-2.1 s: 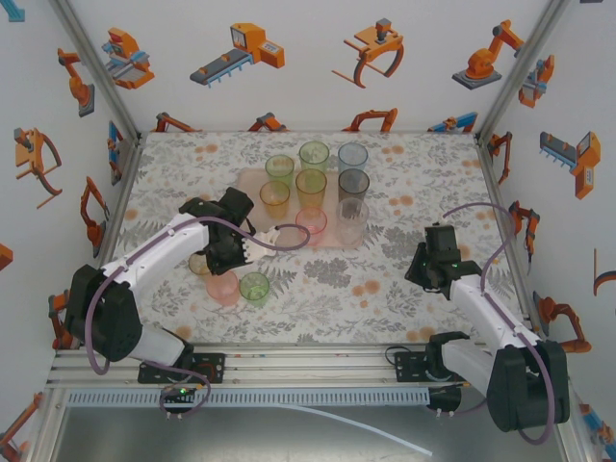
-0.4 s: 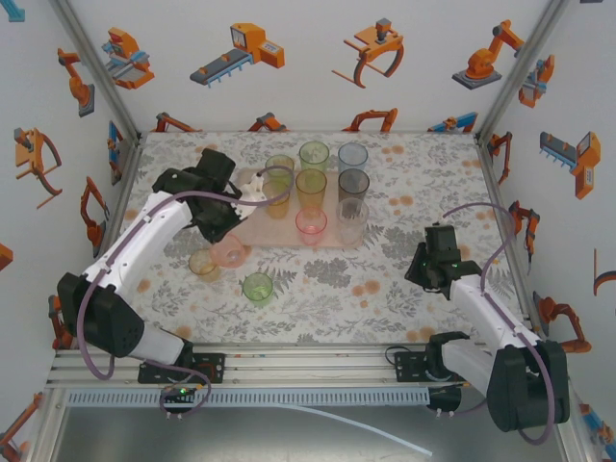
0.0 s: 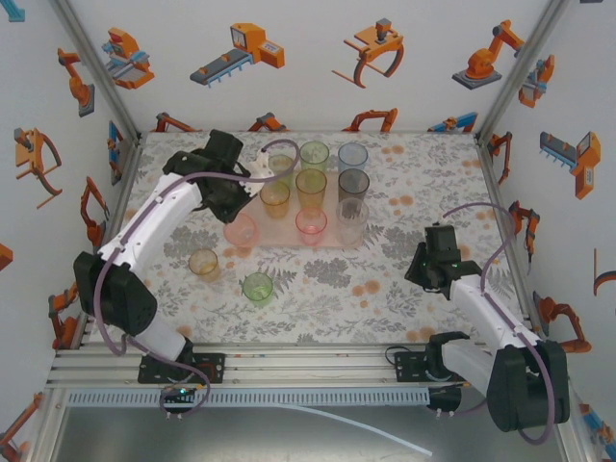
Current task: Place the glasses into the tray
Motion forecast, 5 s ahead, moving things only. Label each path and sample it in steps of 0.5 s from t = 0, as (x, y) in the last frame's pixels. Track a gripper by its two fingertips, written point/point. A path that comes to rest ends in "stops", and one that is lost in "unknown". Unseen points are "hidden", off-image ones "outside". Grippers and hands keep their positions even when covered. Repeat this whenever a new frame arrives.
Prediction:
small salmon-pink glass: (242, 231) (255, 228) (267, 225) stops
robot's left gripper: (239, 206)/(241, 209) (257, 203)/(258, 205) (266, 203)/(268, 205) (268, 205)/(269, 207) (269, 206)/(270, 208) (269, 206)/(270, 208) (269, 206)/(270, 208) (268, 203)/(272, 209) (266, 200)/(273, 209) (264, 195)/(274, 206) (257, 191)/(270, 205)

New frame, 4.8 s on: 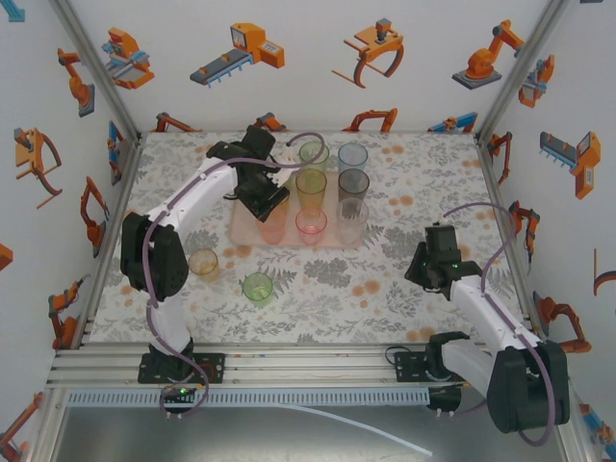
robot's left gripper: (261, 195)/(272, 208) (248, 186)/(264, 204) (201, 195)/(229, 211) (183, 206)/(215, 215) (174, 207)/(209, 214) (172, 220)/(206, 227) (164, 225)/(198, 230) (175, 230)/(200, 238) (179, 238)/(200, 245) (184, 240)/(198, 246) (188, 241)/(198, 244)
robot's right gripper: (415, 263)/(424, 267) (415, 261)/(424, 266) (416, 260)/(427, 265) (421, 241)/(438, 248) (427, 211)/(461, 227) (408, 229)/(439, 244) (404, 231)/(430, 243) (402, 235)/(426, 245) (404, 245)/(429, 254) stops

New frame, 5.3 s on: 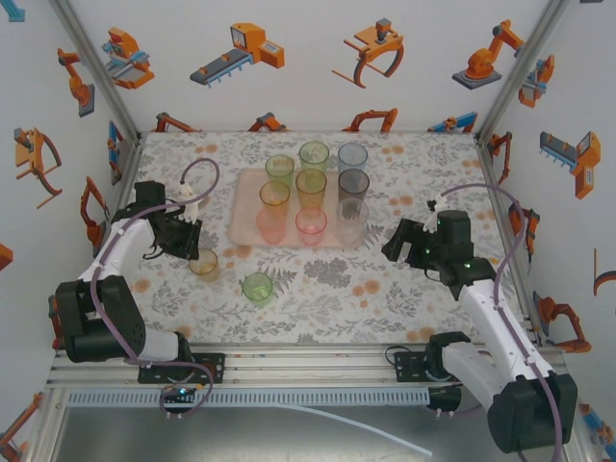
small amber glass: (204, 265) (206, 263) (206, 261) (213, 237) (221, 208) (229, 182) (239, 172) (247, 167) (251, 169) stops
robot's left gripper: (191, 240)/(199, 244) (196, 240)/(200, 242) (197, 239)/(199, 240) (192, 211)/(194, 212) (210, 176)/(212, 177) (221, 159)/(223, 160) (232, 152)/(234, 153) (242, 145)/(244, 146) (246, 150)/(247, 151) stops

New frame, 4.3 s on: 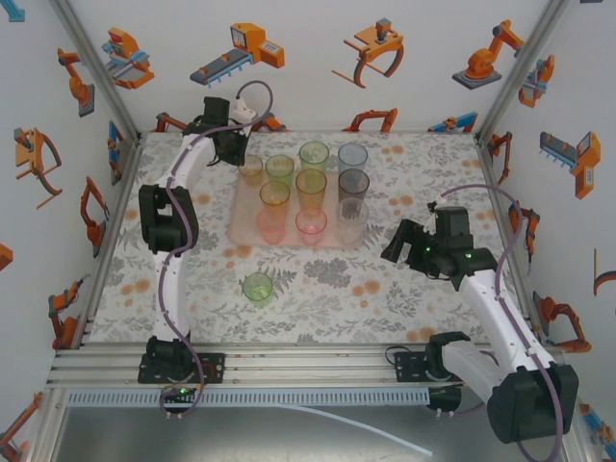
robot's left gripper: (245, 150)/(247, 151) (243, 149)/(248, 151) (241, 146)/(249, 150) (239, 146)/(248, 151) (228, 128)/(239, 134) (222, 147)/(238, 155) (236, 198)/(256, 219) (235, 218)/(254, 238) (234, 231)/(252, 252) (240, 250)/(254, 272) (248, 250)/(261, 270)
robot's right gripper: (394, 242)/(417, 253) (393, 241)/(417, 252) (393, 242)/(417, 252) (393, 243)/(416, 254) (391, 241)/(414, 252) (388, 242)/(411, 252) (383, 243)/(405, 253) (383, 245)/(405, 254) (382, 243)/(405, 252) (380, 245)/(401, 254) (377, 246)/(398, 254)

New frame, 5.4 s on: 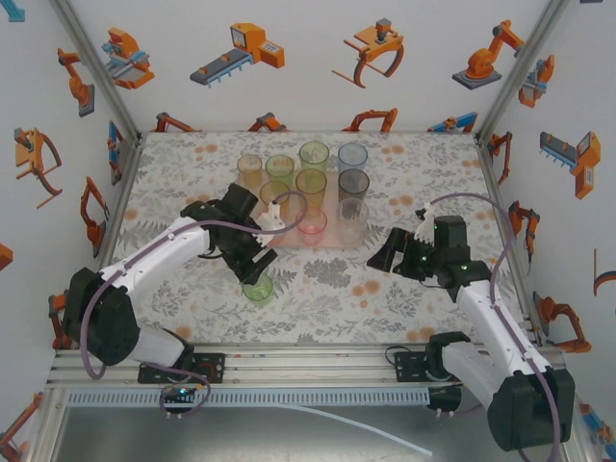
small green glass: (258, 289) (258, 289) (258, 289) (258, 289) (258, 289) (257, 289) (254, 287) (250, 283) (244, 277) (234, 261) (229, 235)
robot's left gripper: (250, 251)/(262, 269) (257, 257)/(265, 270) (259, 261)/(265, 271) (259, 262)/(264, 270) (260, 263)/(263, 270) (260, 266)/(262, 268) (260, 266)/(261, 268) (256, 263)/(257, 266) (244, 255)/(246, 257) (228, 239)/(230, 240) (219, 211)/(221, 212)

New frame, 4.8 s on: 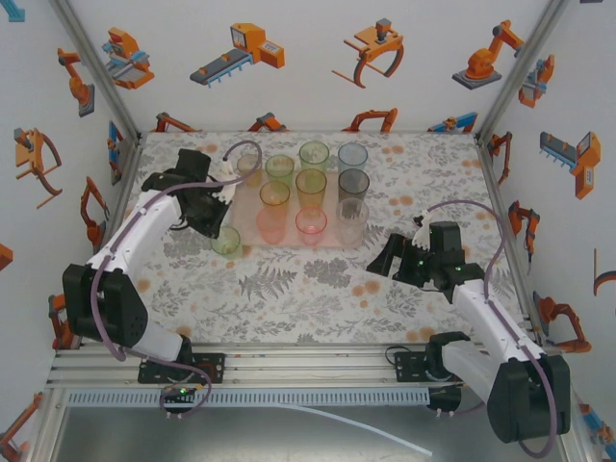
small green glass: (227, 243) (231, 223) (234, 206) (235, 198) (237, 199) (238, 200) stops
robot's left gripper: (219, 221)/(221, 222) (222, 196)/(224, 197) (226, 187)/(228, 188) (227, 179)/(229, 180) (229, 181)/(231, 182) (230, 180)/(232, 181) (232, 179)/(234, 180) (233, 182)/(235, 183) (234, 182)/(236, 183) stops

